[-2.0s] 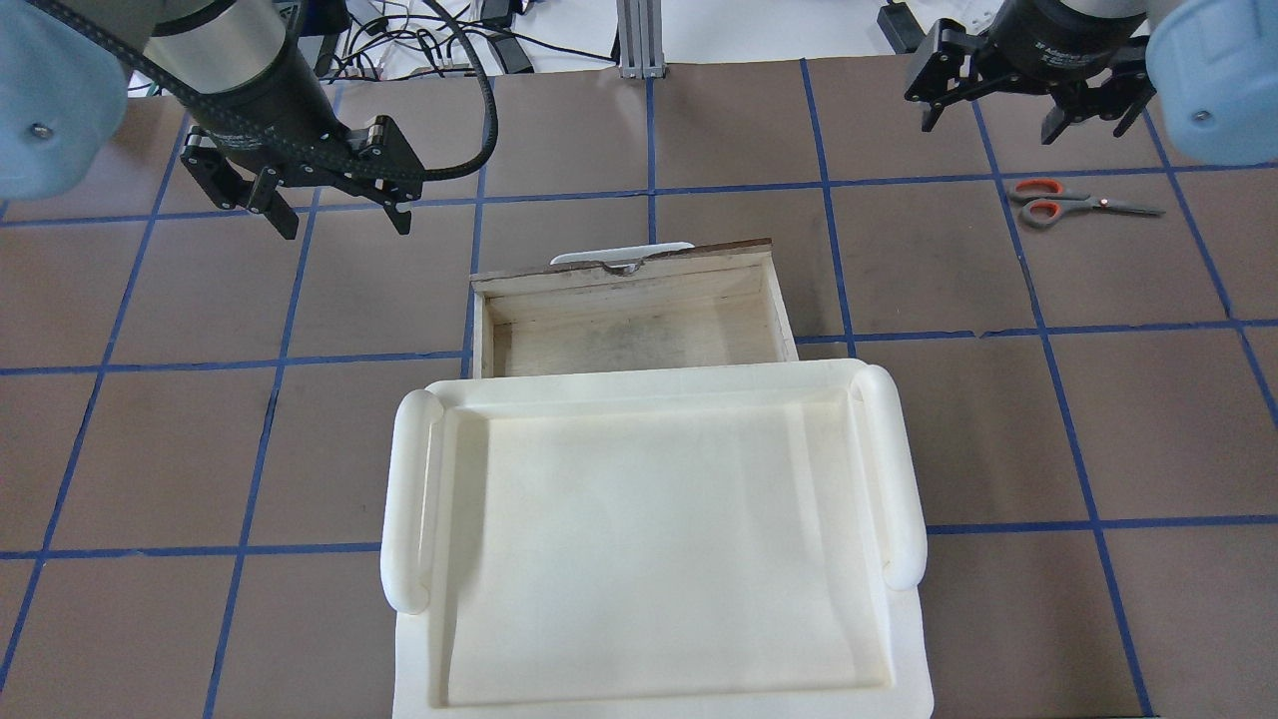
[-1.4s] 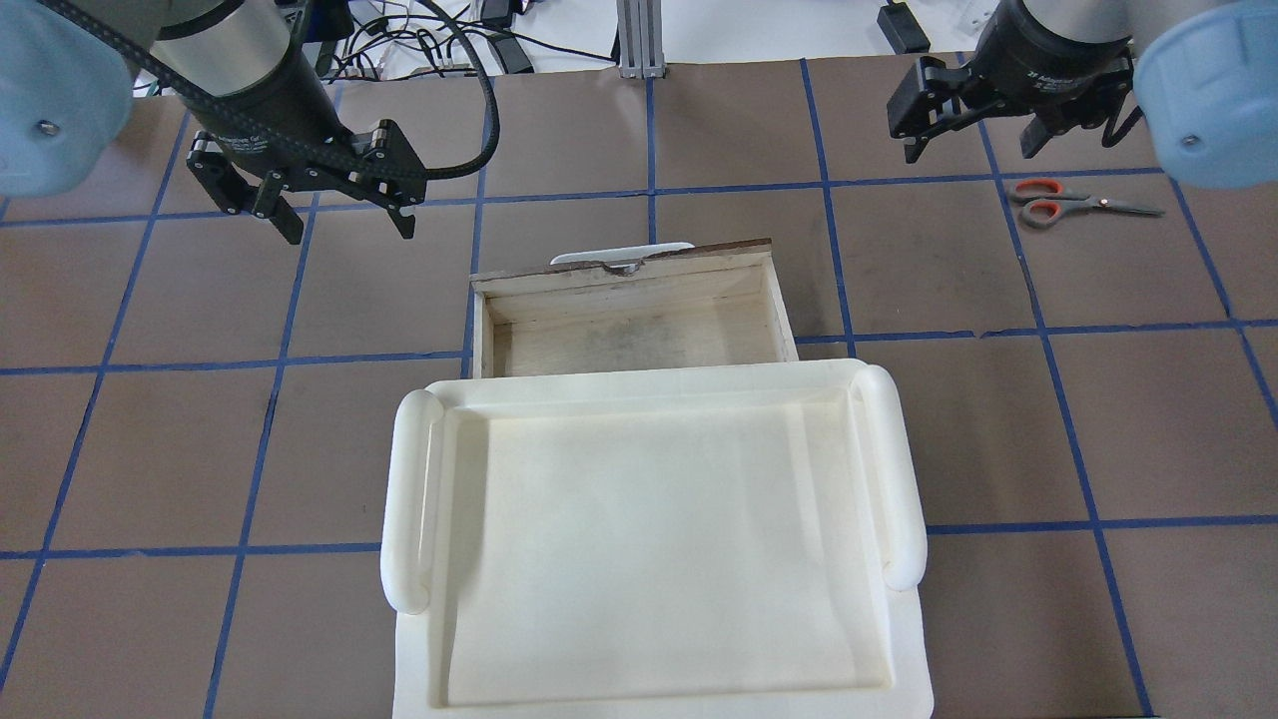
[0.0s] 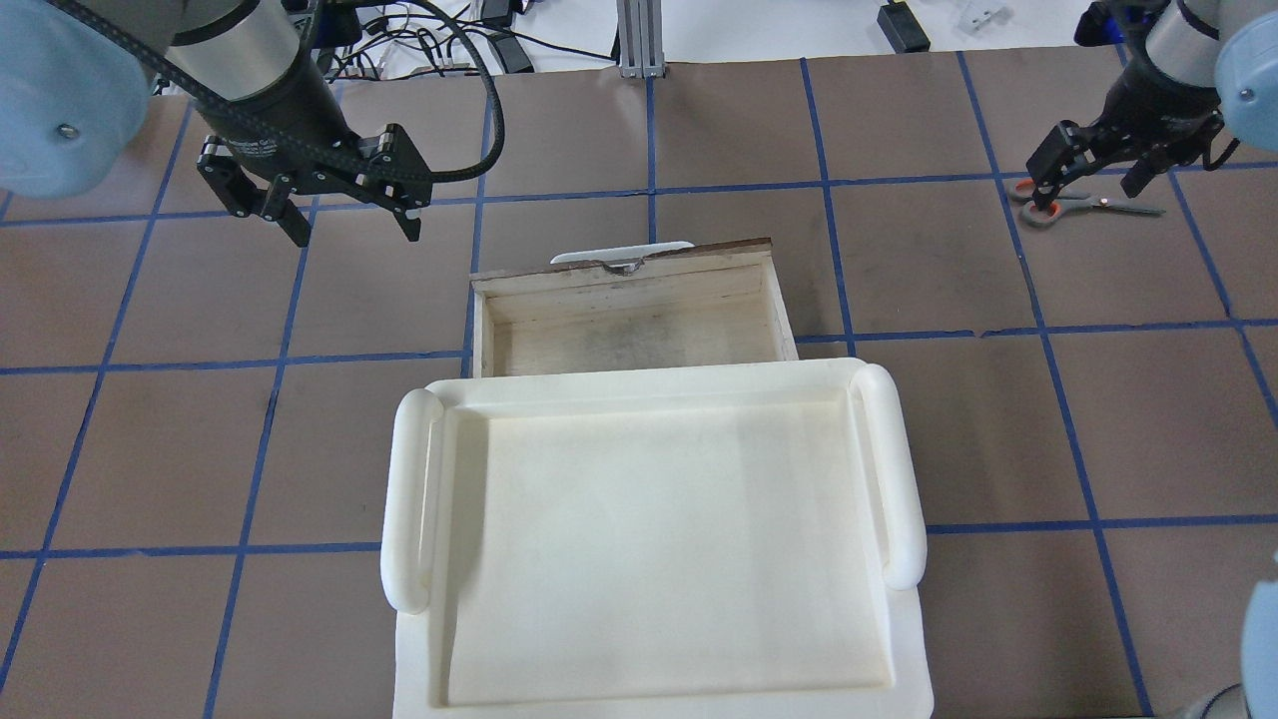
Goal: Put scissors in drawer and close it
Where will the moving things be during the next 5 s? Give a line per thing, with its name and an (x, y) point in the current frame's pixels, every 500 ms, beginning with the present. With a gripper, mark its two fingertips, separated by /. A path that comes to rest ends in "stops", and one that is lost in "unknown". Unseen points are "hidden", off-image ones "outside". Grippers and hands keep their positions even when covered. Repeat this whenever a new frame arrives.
robot's right gripper: (1044, 201)/(1127, 190) (1100, 217)/(1163, 195) (1107, 225)/(1144, 180) (1107, 238)/(1116, 181) (1097, 240)/(1096, 184) (1097, 235)/(1094, 186) (1099, 227)/(1097, 186) (1100, 220)/(1098, 187) (1096, 225)/(1093, 193) (1094, 228)/(1091, 200) (1107, 219)/(1104, 201)

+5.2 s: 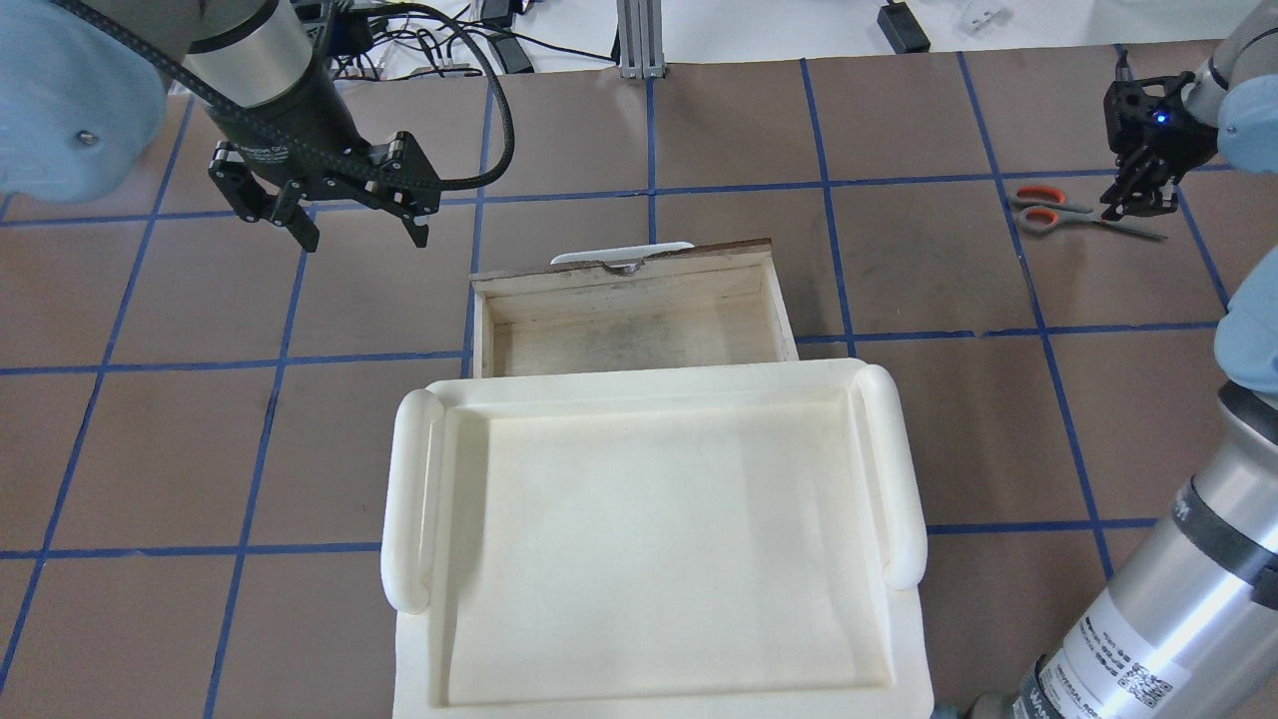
orange-handled scissors: (1080, 214) (1080, 214) (1080, 214) (1080, 214) (1081, 216) (1083, 213) (1087, 183) (988, 177) (856, 189) (746, 222) (645, 295)
robot's right gripper: (1112, 215)/(1110, 200) (1105, 219)/(1101, 198) (1089, 226)/(1081, 187) (1083, 231)/(1075, 195) (1085, 229)/(1078, 197) (1086, 222)/(1082, 203) (1092, 194)/(1087, 174) (1007, 174)/(999, 153) (847, 205)/(841, 181) (718, 255)/(717, 230) (644, 311)/(644, 287)

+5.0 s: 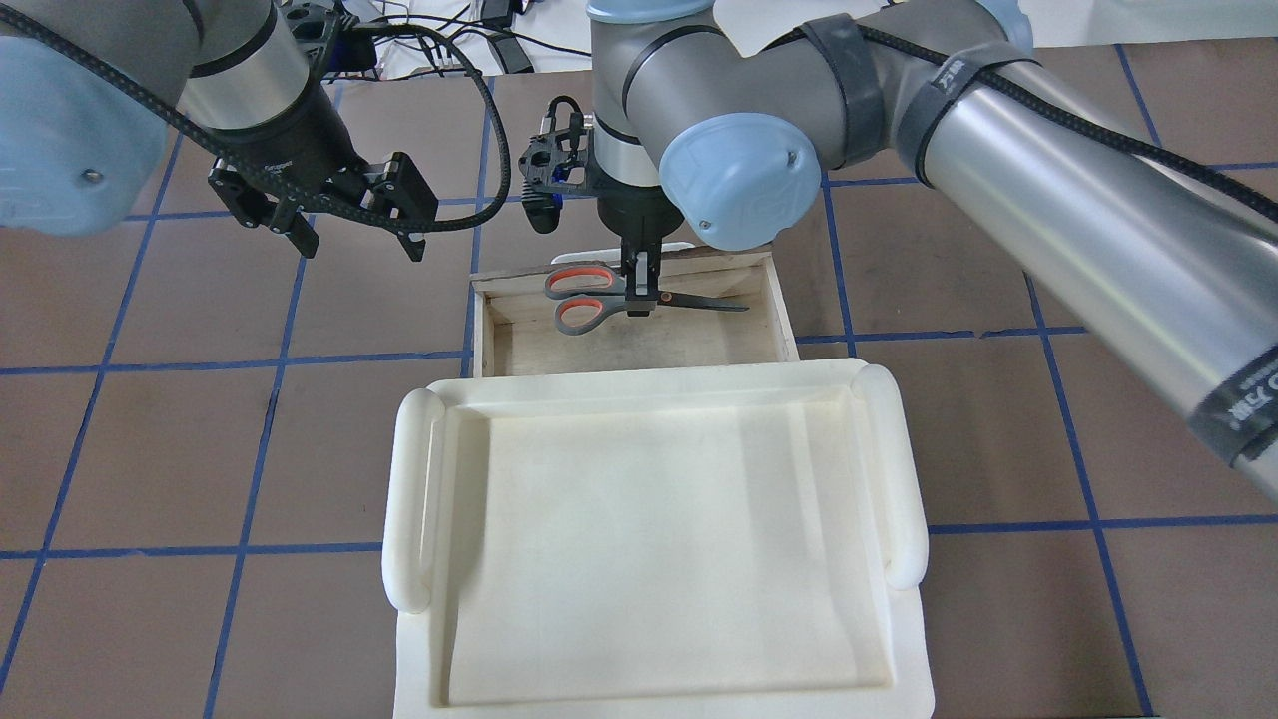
orange-handled scissors: (639, 300) (625, 323) (625, 347) stops
robot's left gripper: (318, 250)/(416, 253) (319, 250)/(417, 252) (322, 251)/(419, 253) (325, 246)/(422, 248) (335, 215)/(431, 214) (409, 174)/(500, 167) (509, 164)/(591, 156) (565, 178)/(642, 173) (600, 207)/(674, 206) (607, 228)/(682, 230) (611, 238)/(686, 240)
robot's right gripper: (642, 313)/(642, 289) (627, 339)/(627, 315) (626, 345)/(627, 315) (627, 358)/(629, 288) (659, 321)/(669, 245) (762, 278)/(798, 209) (856, 227)/(919, 173) (873, 223)/(961, 188) (851, 221)/(955, 210) (844, 210)/(953, 203) (855, 200)/(966, 194)

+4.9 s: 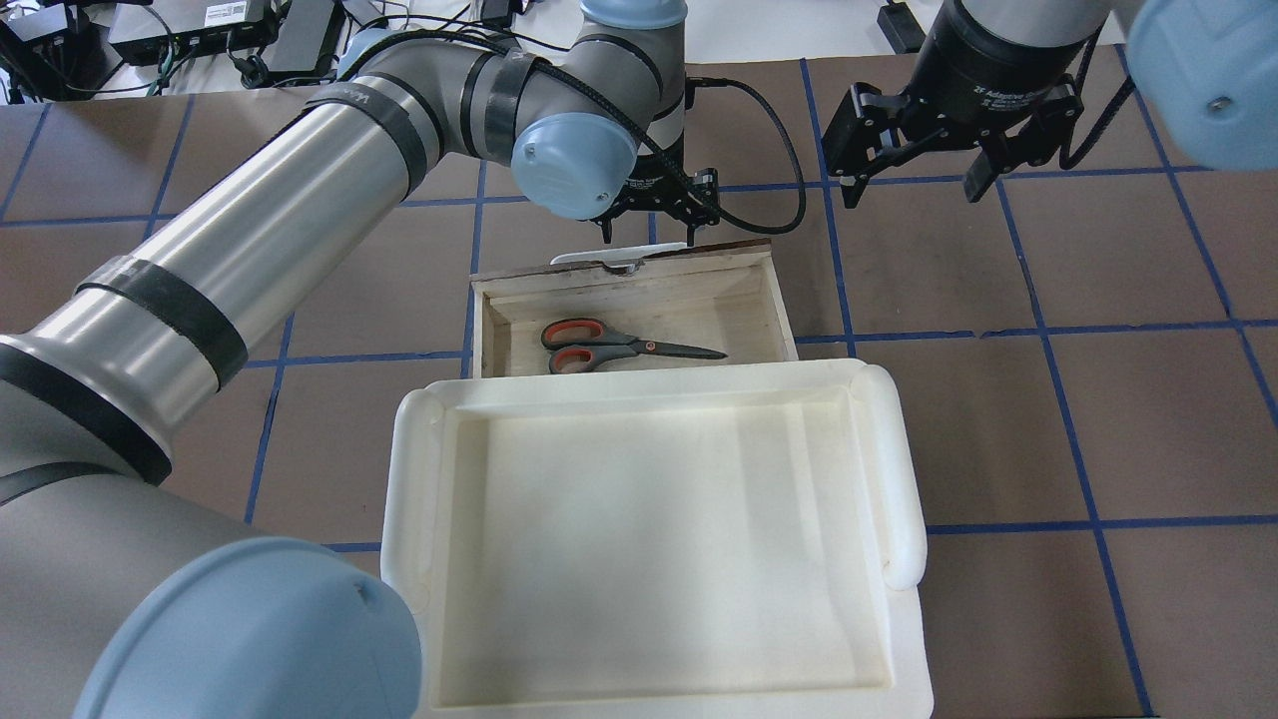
orange-handled scissors: (625, 347) (627, 350) (628, 353) (629, 358) (630, 366) (631, 374) (631, 380) (633, 391) hidden hidden hidden
wooden drawer with white handle: (633, 318) (634, 321) (636, 325) (638, 330) (640, 340) (641, 348) (641, 354) (643, 365) (641, 379) (641, 392) (643, 408)
robot's left gripper: (610, 236)/(686, 239) (609, 244)/(686, 247) (610, 251)/(687, 254) (605, 256)/(683, 260) (600, 267)/(680, 271) (597, 279)/(678, 283) (601, 287)/(682, 290) (597, 295)/(680, 297) (592, 308)/(675, 310) (591, 322)/(675, 324) (591, 341)/(676, 342)
robot's right gripper: (853, 200)/(965, 194) (853, 188)/(962, 183) (876, 193)/(988, 184) (882, 191)/(996, 185) (874, 197)/(989, 198) stops

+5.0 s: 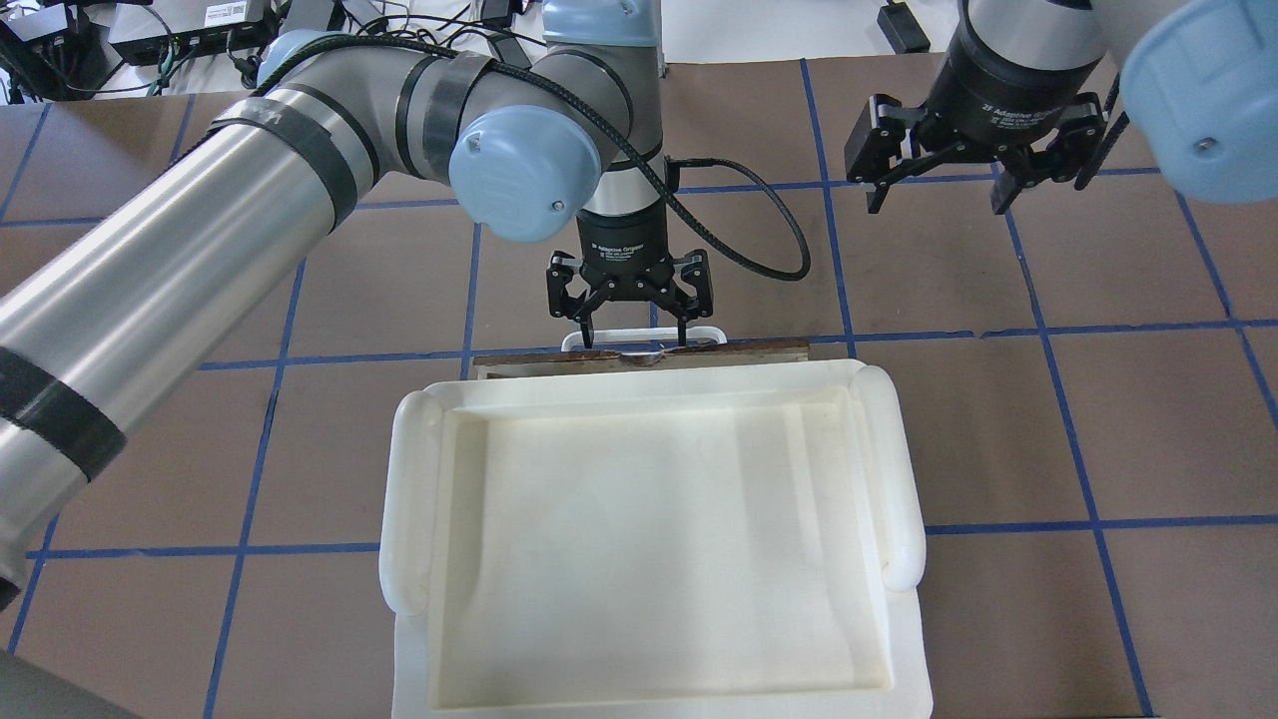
wooden drawer with white handle: (643, 409) (645, 422) (645, 431) (645, 444) hidden hidden hidden hidden hidden hidden hidden
robot's left gripper: (591, 342)/(677, 343) (586, 356)/(673, 356) (579, 369)/(668, 369) (580, 382)/(670, 381) (578, 399)/(668, 396) (576, 413)/(668, 409) (572, 377)/(665, 370) (528, 248)/(620, 242) (417, 194)/(516, 185) (311, 238)/(420, 227) (254, 278)/(366, 263)

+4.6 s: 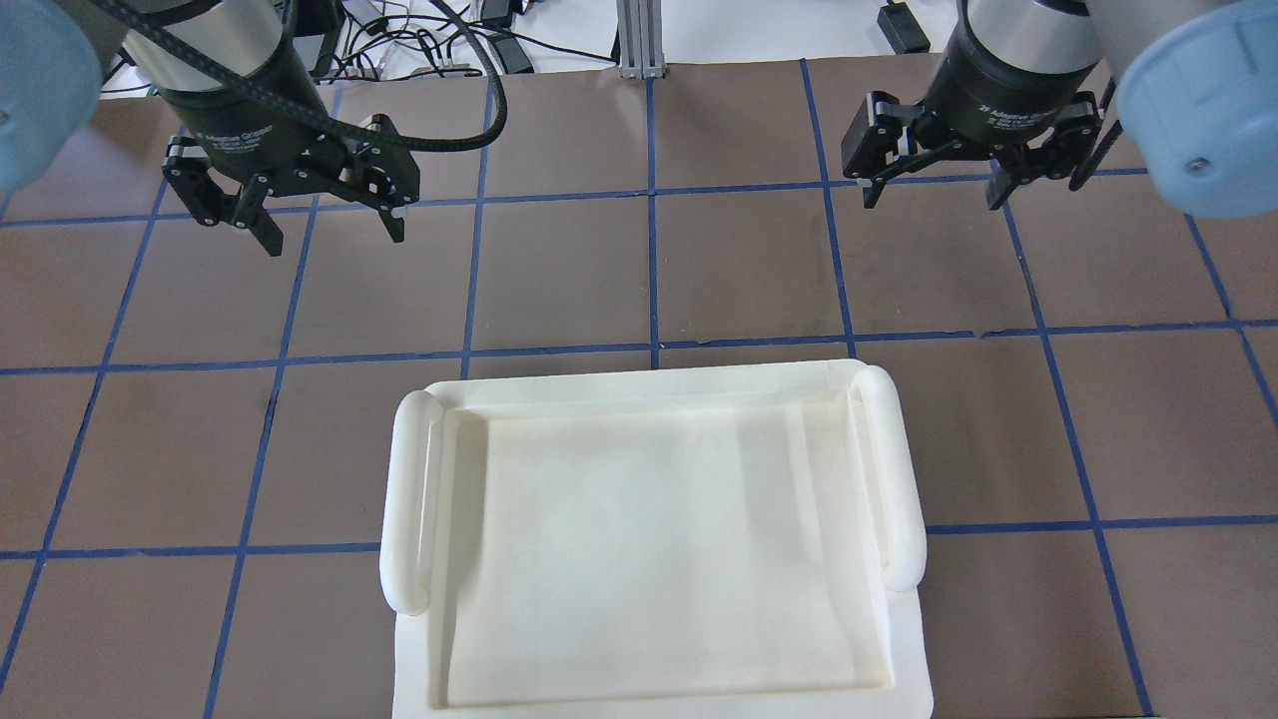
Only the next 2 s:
robot's left gripper: (286, 247)/(397, 234) (252, 284)/(365, 268) (252, 264)/(363, 248) (264, 248)/(373, 233) (266, 249)/(375, 233)

